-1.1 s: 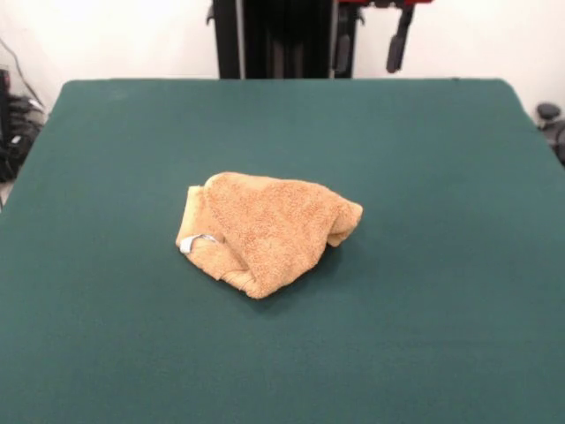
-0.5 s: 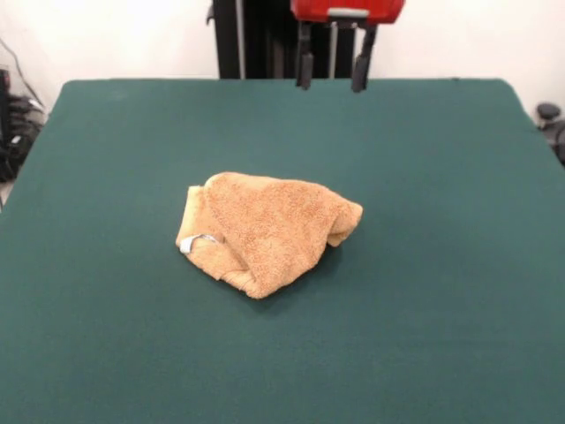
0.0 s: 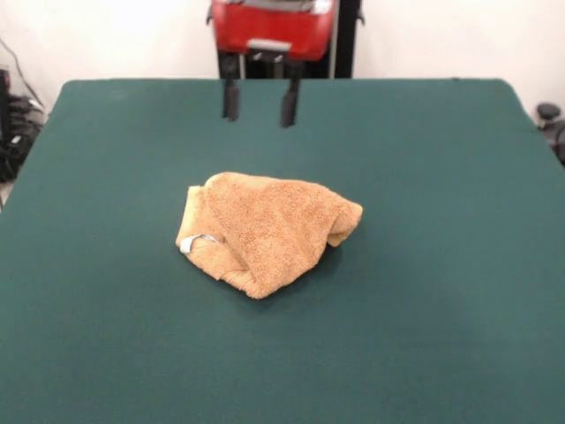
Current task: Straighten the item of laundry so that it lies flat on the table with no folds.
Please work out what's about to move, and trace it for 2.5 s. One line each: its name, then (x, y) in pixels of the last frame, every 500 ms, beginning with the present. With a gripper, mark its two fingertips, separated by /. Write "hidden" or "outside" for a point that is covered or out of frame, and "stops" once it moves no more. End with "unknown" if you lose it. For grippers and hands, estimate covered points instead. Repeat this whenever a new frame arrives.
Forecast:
gripper: (277, 126)/(235, 121) (228, 181)/(184, 174) (228, 206)/(184, 199) (236, 228)/(194, 222) (248, 246)/(210, 240) (246, 239)/(208, 232)

